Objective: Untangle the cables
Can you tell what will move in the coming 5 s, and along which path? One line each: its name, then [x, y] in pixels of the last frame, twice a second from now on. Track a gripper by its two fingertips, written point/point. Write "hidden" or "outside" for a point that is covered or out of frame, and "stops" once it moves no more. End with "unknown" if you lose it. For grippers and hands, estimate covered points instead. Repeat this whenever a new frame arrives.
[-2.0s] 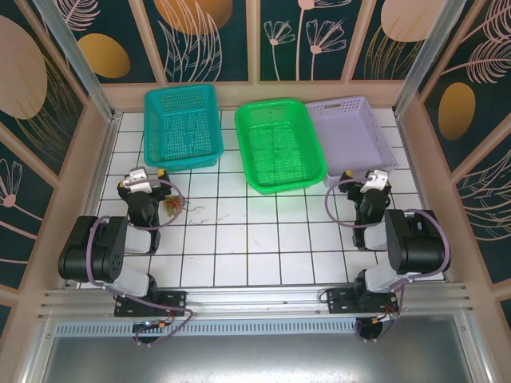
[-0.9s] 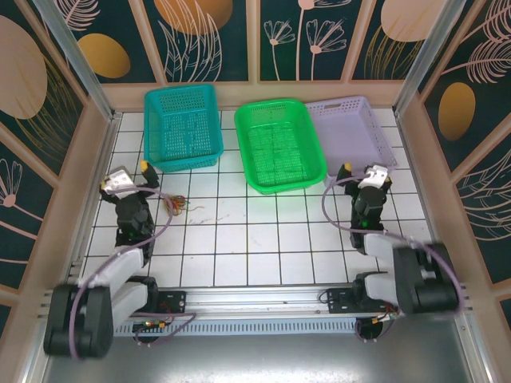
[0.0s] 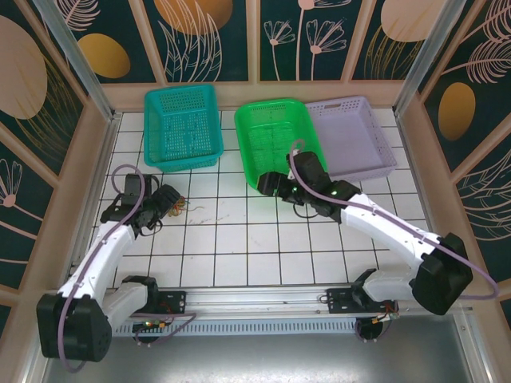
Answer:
tangled multicolored cable bundle: [175, 205] [197, 208] [218, 210] [238, 212] [249, 209] [254, 208] [254, 203] [262, 209] [269, 206] [262, 200] [253, 190]
red cable: [174, 206] [196, 209] [217, 212] [237, 214] [249, 212] [253, 210] [253, 206] [261, 212] [268, 209] [261, 203] [252, 194]
yellow cable: [177, 206] [199, 208] [220, 210] [239, 211] [251, 208] [255, 206] [256, 201] [264, 206] [270, 202] [264, 196] [254, 187]
robot's left gripper: [158, 214]/[173, 196] [173, 213]/[179, 207] [202, 210]/[202, 210] [234, 219]/[234, 219] [247, 215]/[247, 215] [251, 212]/[251, 212] [247, 209]/[247, 209] [249, 212]/[250, 213] [231, 208]/[249, 201] [242, 213]/[240, 186] [255, 212]/[252, 183]
robot's right gripper: [262, 183]/[281, 188] [251, 190]/[268, 197] [262, 191]/[277, 201] [243, 198]/[255, 209] [245, 198]/[254, 218] [256, 192]/[258, 209] [264, 189]/[264, 191] [269, 193]/[270, 194] [281, 199]/[282, 200] [273, 185]/[273, 187] [263, 176]/[263, 177]

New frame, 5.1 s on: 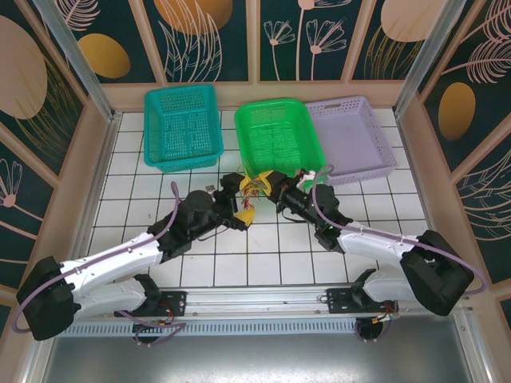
tangled multicolored cable bundle: [251, 188] [244, 191] [248, 189] [252, 188] [244, 183] [235, 177] [227, 172] [231, 172] [239, 186] [245, 200] [245, 197]
red cable: [251, 191] [244, 192] [248, 190] [250, 191] [244, 186] [235, 179] [228, 173] [232, 175] [240, 189] [247, 202] [250, 196]
yellow cable: [252, 185] [245, 189] [251, 190] [254, 187] [246, 181] [236, 176] [229, 171] [233, 172] [240, 186] [243, 199] [242, 198]
robot's left gripper: [253, 208]/[249, 180] [238, 191]/[237, 188] [246, 190]/[248, 189] [225, 184]/[242, 177] [236, 204]/[234, 180] [231, 187]/[228, 178] [220, 176]/[220, 176] [225, 171]/[225, 171] [211, 184]/[221, 179] [224, 195]/[231, 171] [235, 204]/[241, 186]
robot's right gripper: [261, 175]/[261, 176] [249, 183]/[249, 184] [259, 188]/[260, 189] [269, 188]/[270, 189] [254, 173]/[254, 174] [247, 175]/[247, 176] [239, 174]/[238, 176] [247, 175]/[247, 177] [255, 187]/[256, 188] [263, 187]/[264, 188] [255, 189]/[256, 189]

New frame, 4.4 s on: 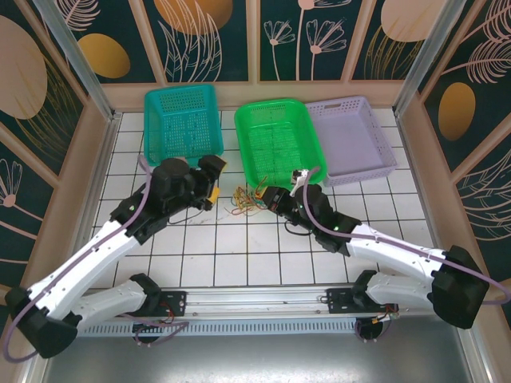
tangled multicolored cable bundle: [245, 201] [245, 197] [244, 194] [236, 200] [240, 211] [234, 212] [228, 212] [223, 214] [218, 220] stops
red cable: [247, 203] [249, 197] [252, 191] [241, 201] [244, 213] [247, 213] [250, 213] [253, 213] [253, 215] [255, 221] [257, 223]
yellow cable: [244, 199] [242, 198] [240, 196] [232, 200] [237, 211] [233, 213] [229, 215] [225, 217] [221, 220] stops
robot's left gripper: [218, 188]/[225, 165] [232, 205]/[240, 183] [236, 185]/[236, 184] [223, 184]/[223, 184] [232, 193]/[233, 192] [233, 193]/[234, 193] [222, 192]/[223, 192] [205, 198]/[206, 198] [200, 207]/[201, 206] [191, 223]/[202, 215] [225, 221]/[237, 208]
robot's right gripper: [263, 191]/[264, 192] [256, 188]/[257, 189] [262, 186]/[263, 187] [284, 201]/[284, 219] [249, 195]/[264, 193] [241, 208]/[253, 206] [280, 196]/[281, 197] [303, 200]/[304, 200] [314, 204]/[314, 204] [300, 226]/[301, 226] [298, 224]/[298, 224]

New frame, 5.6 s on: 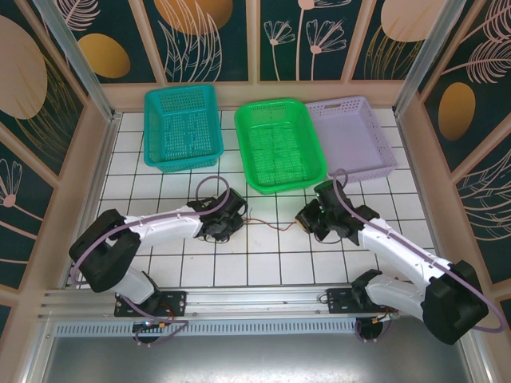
tangled multicolored cable bundle: [219, 223] [209, 223] [198, 223] [190, 222] stops
red cable: [258, 223] [264, 218] [273, 211] [295, 215] [294, 201] [294, 187] [293, 172] [283, 169] [273, 169] [254, 151] [214, 110]
yellow cable: [222, 223] [214, 222] [204, 222] [196, 220] stops
robot's left gripper: [232, 228]/[237, 224] [222, 224]/[222, 224] [204, 229]/[204, 229] [191, 229]/[191, 229] [202, 207]/[218, 196] [229, 170]/[241, 166] [262, 147]/[275, 157] [277, 149]/[290, 165] [285, 154]/[285, 154] [257, 134]/[257, 134] [198, 65]/[199, 64]
robot's right gripper: [298, 220]/[298, 221] [313, 215]/[314, 216] [333, 206]/[334, 206] [357, 196]/[357, 197] [353, 194]/[354, 195] [345, 154]/[346, 154] [331, 136]/[331, 137] [309, 137]/[309, 137] [304, 132]/[308, 134] [321, 99]/[336, 107] [323, 118]/[336, 129]

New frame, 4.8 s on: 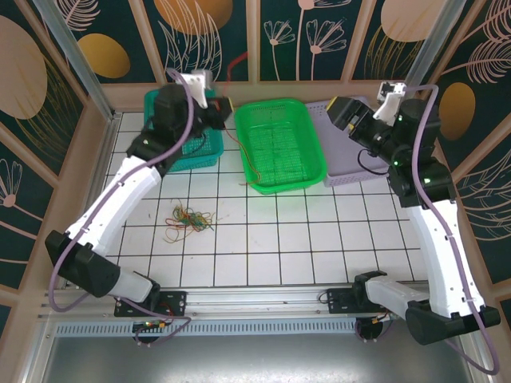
tangled multicolored cable bundle: [189, 221] [189, 221] [189, 221] [189, 221] [189, 221] [189, 221] [195, 221] [221, 223] [229, 224] [228, 224] [225, 215]
red cable: [232, 130] [188, 80] [188, 119] [188, 130] stops
yellow cable: [196, 220] [196, 220] [196, 220] [196, 220] [196, 220] [196, 220] [202, 221] [231, 227] [238, 229] [240, 228] [257, 207]
robot's left gripper: [229, 100]/[229, 100] [172, 56]/[172, 56] [172, 95]/[172, 95] [163, 113]/[179, 108] [153, 104]/[167, 97] [179, 214]/[191, 207] [188, 230]/[193, 225] [222, 229]/[222, 229] [228, 231]/[228, 231] [227, 231]/[227, 231] [213, 226]/[213, 226]
robot's right gripper: [331, 103]/[345, 113] [318, 125]/[331, 137] [312, 129]/[325, 140] [307, 132]/[321, 144] [300, 138]/[313, 148] [249, 199]/[263, 204] [243, 211]/[256, 216] [249, 209]/[261, 214] [244, 222]/[251, 225] [247, 223]/[248, 223] [285, 194]/[286, 194]

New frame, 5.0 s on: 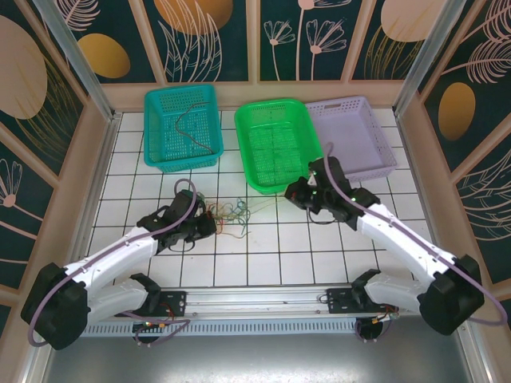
tangled multicolored cable bundle: [225, 215] [208, 217] [197, 219] stops
yellow cable: [257, 207] [277, 195] [327, 196] [330, 163] [333, 130] [362, 102] [365, 112] [353, 123] [340, 132] [336, 135] [336, 135]
robot's left gripper: [213, 226]/[213, 226] [197, 227]/[197, 227] [190, 228]/[190, 228] [189, 221]/[197, 219] [201, 179]/[215, 174] [225, 142]/[235, 139] [228, 141]/[238, 139] [225, 144]/[235, 141] [226, 145]/[236, 141] [229, 140]/[241, 135] [182, 209]/[198, 198]
robot's right gripper: [286, 194]/[286, 194] [314, 177]/[314, 178] [346, 154]/[347, 154] [367, 113]/[367, 113] [357, 95]/[357, 95] [378, 68]/[378, 68] [387, 76]/[387, 76] [386, 97]/[387, 97] [351, 105]/[360, 110] [353, 105]/[366, 115] [248, 197]/[261, 197]

